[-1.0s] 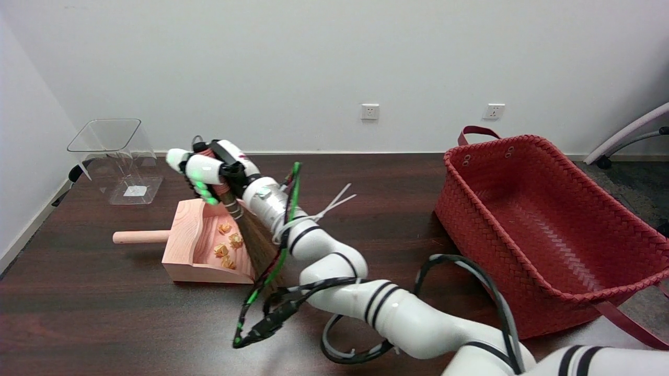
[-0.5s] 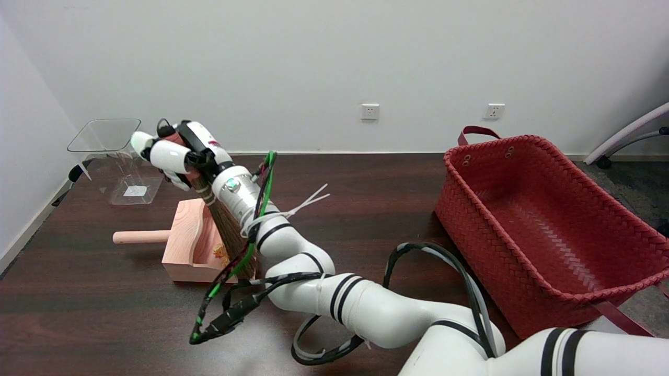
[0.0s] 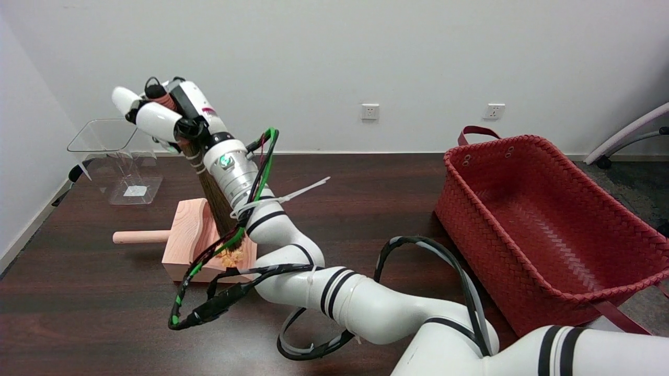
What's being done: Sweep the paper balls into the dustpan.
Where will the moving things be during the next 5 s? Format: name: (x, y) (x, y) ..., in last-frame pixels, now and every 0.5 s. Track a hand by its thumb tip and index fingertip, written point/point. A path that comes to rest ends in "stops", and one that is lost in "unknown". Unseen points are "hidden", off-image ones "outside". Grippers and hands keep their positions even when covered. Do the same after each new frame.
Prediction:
small brown hand broom: (205, 181) (212, 178) (223, 193) (217, 200) (211, 206) (206, 213) (200, 218) (196, 216) (198, 203) (235, 174) (285, 147)
yellow paper ball: (235, 241) (235, 241) (233, 240) hidden hidden hidden hidden hidden hidden hidden (219, 240)
yellow paper ball: (221, 251) (221, 251) (221, 251) (220, 251) (219, 251) (218, 252) hidden hidden hidden hidden (206, 251)
yellow paper ball: (236, 255) (236, 255) (234, 254) hidden hidden hidden hidden hidden hidden hidden (223, 253)
white five-fingered robot hand: (116, 93)/(145, 108) (128, 99)/(152, 114) (142, 139)/(165, 149) (132, 152)/(156, 160) (122, 166)/(148, 172) (112, 180)/(139, 183) (111, 177)/(139, 181) (105, 151)/(136, 162) (111, 112)/(144, 132) (162, 74)/(192, 97) (223, 48)/(249, 72)

